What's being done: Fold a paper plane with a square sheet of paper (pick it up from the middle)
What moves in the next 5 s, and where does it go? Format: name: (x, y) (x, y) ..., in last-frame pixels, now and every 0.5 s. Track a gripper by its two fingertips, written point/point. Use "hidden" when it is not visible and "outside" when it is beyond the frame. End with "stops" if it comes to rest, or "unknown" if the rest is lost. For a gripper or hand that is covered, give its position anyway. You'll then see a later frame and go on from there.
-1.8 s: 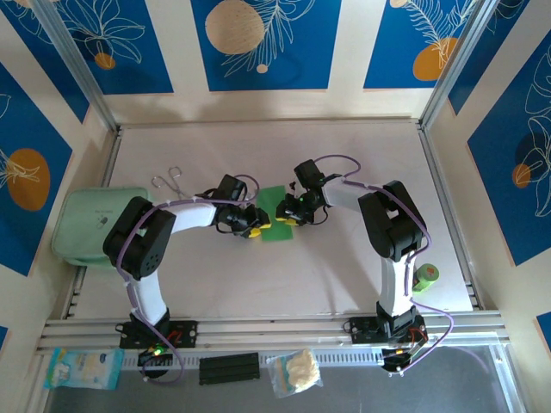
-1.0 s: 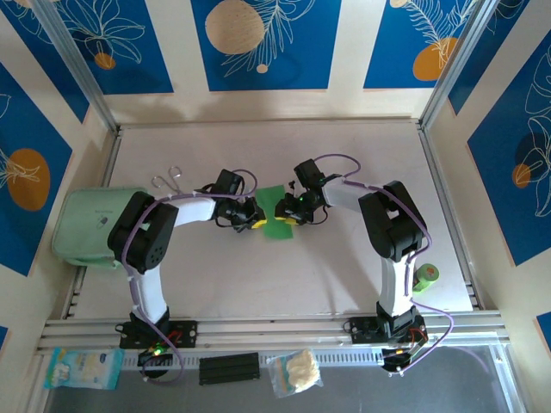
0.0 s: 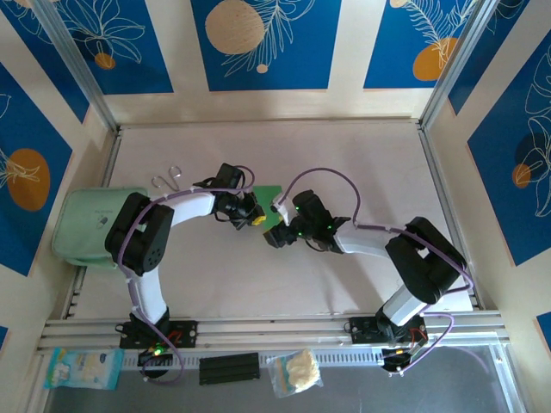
green paper sheet: (269, 213) (269, 213) (267, 214) (263, 215) (260, 221) stops
robot's left gripper: (263, 219)/(264, 219) (263, 220)/(263, 220) (263, 221)/(263, 220) (249, 216)/(257, 210) (251, 206)/(256, 202) (254, 215)/(257, 214) stops
robot's right gripper: (267, 233)/(281, 219) (262, 238)/(273, 220) (268, 233)/(273, 225) (265, 232)/(265, 232) (264, 240)/(264, 240) (262, 238)/(262, 238) (266, 233)/(266, 233) (269, 231)/(269, 230) (271, 233)/(271, 233) stops

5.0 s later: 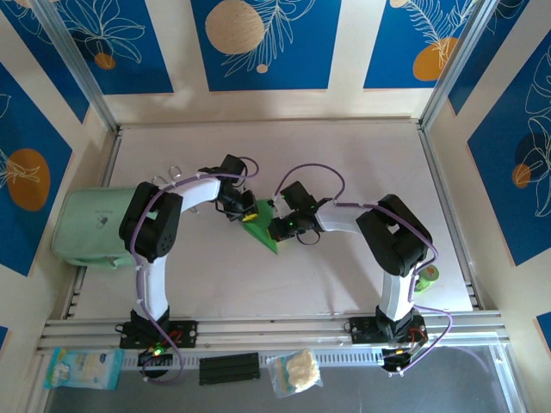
robot's left gripper: (254, 218)/(257, 216) (254, 213)/(257, 211) (252, 215)/(255, 214) (251, 211)/(255, 208) (257, 231)/(261, 228) (258, 231)/(261, 228) (258, 231)/(261, 229) stops
robot's right gripper: (272, 234)/(272, 234) (272, 234)/(272, 234) (272, 233)/(272, 233) (271, 233)/(271, 233) (271, 233)/(271, 233) (270, 233)/(271, 233) (270, 233)/(271, 233) (270, 233)/(271, 233) (270, 232)/(270, 232) (269, 223)/(274, 223) (267, 237)/(268, 237)

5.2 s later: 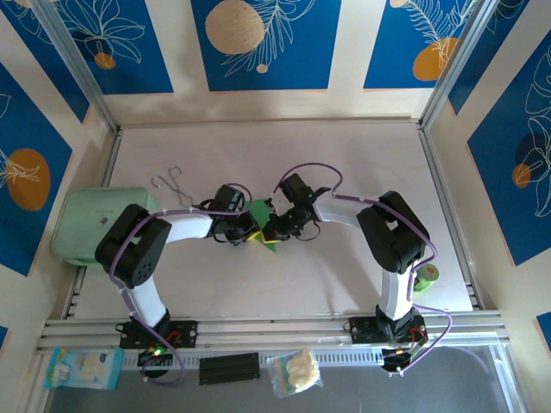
robot's left gripper: (257, 234)/(259, 232) (257, 234)/(258, 233) (257, 234)/(258, 233) (257, 234)/(258, 233) (257, 234)/(258, 233) (257, 234)/(259, 233) (258, 233)/(260, 231) (260, 235)/(262, 234) (261, 236)/(262, 235) (252, 229)/(253, 228) (235, 223)/(236, 222)
robot's right gripper: (265, 240)/(265, 240) (266, 243)/(266, 243) (268, 246)/(268, 246) (269, 246)/(269, 246) (275, 250)/(276, 250) (276, 244)/(276, 244) stops

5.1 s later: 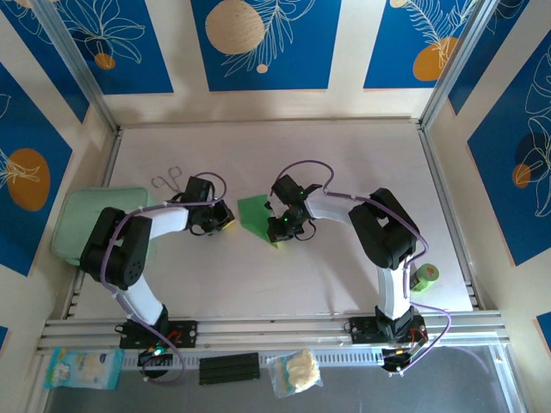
robot's left gripper: (233, 221)/(234, 220) (255, 224)/(256, 223) (254, 228)/(254, 228) (254, 228)/(255, 228) (254, 228)/(254, 227) (249, 215)/(255, 212) (237, 224)/(246, 215) (241, 228)/(247, 222) (246, 225)/(250, 220) (250, 222)/(254, 217) (252, 217)/(255, 214)
robot's right gripper: (275, 241)/(275, 241) (275, 240)/(275, 240) (272, 237)/(272, 237) (269, 236)/(269, 236) (278, 245)/(278, 245) (275, 222)/(275, 222) (269, 218)/(271, 218) (272, 224)/(274, 224) stops

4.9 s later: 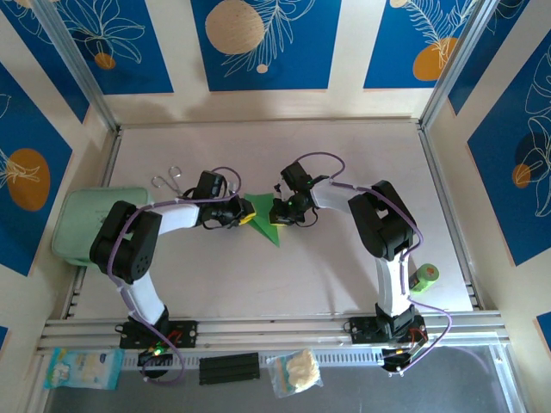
robot's left gripper: (252, 217)/(255, 213) (253, 218)/(254, 217) (253, 216)/(253, 215) (253, 216)/(253, 216) (253, 216)/(253, 215) (253, 216)/(253, 215) (252, 214)/(253, 214) (252, 215)/(253, 214) (252, 216)/(253, 215) (251, 216)/(253, 213) (235, 216)/(239, 210)
robot's right gripper: (273, 222)/(275, 223) (271, 220)/(275, 220) (275, 211)/(283, 210) (267, 225)/(275, 220) (264, 226)/(274, 220) (263, 227)/(274, 221) (268, 228)/(280, 221) (263, 228)/(273, 220) (264, 226)/(272, 218) (266, 224)/(268, 222) (269, 227)/(269, 226)

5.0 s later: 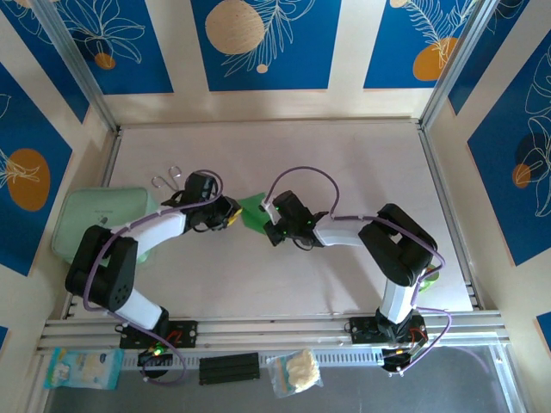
robot's left gripper: (235, 216)/(239, 210) (249, 225)/(251, 221) (254, 225)/(258, 221) (254, 226)/(258, 221) (254, 226)/(258, 221) (254, 226)/(258, 221) (254, 226)/(258, 222) (253, 227)/(256, 223) (251, 227)/(254, 223) (257, 221)/(261, 217) (259, 224)/(265, 218)

